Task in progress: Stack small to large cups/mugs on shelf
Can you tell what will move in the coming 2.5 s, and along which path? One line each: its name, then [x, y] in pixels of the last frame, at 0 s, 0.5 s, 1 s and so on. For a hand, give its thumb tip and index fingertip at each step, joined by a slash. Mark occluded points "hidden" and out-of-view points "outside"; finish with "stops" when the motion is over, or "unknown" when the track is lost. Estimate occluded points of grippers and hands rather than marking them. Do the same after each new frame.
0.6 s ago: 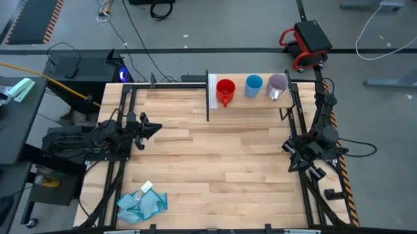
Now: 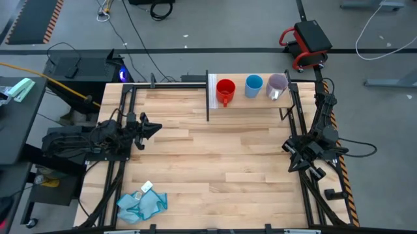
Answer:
human hand: outside [0, 224]/[3, 216] [0, 216]/[5, 208] stops

